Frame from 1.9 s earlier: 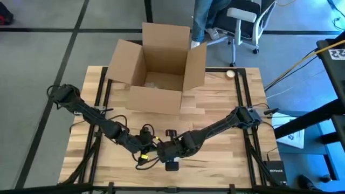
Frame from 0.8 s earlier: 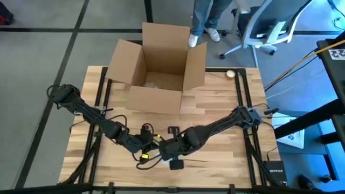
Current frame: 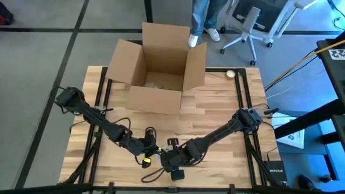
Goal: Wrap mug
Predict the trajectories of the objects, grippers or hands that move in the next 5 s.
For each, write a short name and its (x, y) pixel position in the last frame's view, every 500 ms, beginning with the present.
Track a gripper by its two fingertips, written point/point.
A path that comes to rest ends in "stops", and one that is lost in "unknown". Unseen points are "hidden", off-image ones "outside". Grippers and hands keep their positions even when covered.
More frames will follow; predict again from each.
left gripper: (163, 153)/(163, 151) (164, 154)/(164, 153) (164, 154)/(164, 153) (164, 154)/(164, 153) (164, 154)/(164, 153) (164, 154)/(164, 153) (164, 154)/(164, 153) (164, 153)/(164, 152) (164, 153)/(164, 152) (160, 156)/(160, 155) (150, 154)/(150, 152)

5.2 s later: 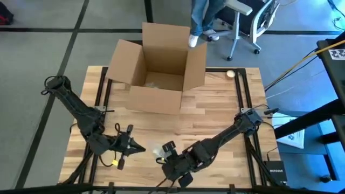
bubble-wrapped mug: (161, 151) (155, 131) (157, 56) (159, 67) (161, 74) (163, 75) stops
left gripper: (146, 150)/(146, 149) (143, 153)/(143, 152) (147, 146)/(147, 145) (147, 143)/(147, 142) (148, 139)/(148, 138) (149, 137)/(149, 136) (145, 135)/(145, 134) (135, 130)/(135, 129) (135, 126)/(135, 125) (136, 119)/(136, 118) (137, 114)/(137, 113)
right gripper: (160, 150)/(166, 161) (156, 130)/(161, 143) (159, 56)/(155, 68) (163, 64)/(158, 74) (166, 68)/(159, 79) (167, 66)/(158, 79) (169, 66)/(168, 81) (178, 101)/(179, 107) (196, 114)/(196, 116) (205, 116)/(205, 117) (212, 114)/(212, 115)

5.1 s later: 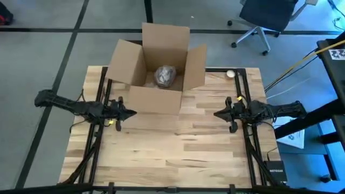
left gripper: (137, 113)/(137, 112) (135, 112)/(135, 111) (132, 111)/(132, 110) stops

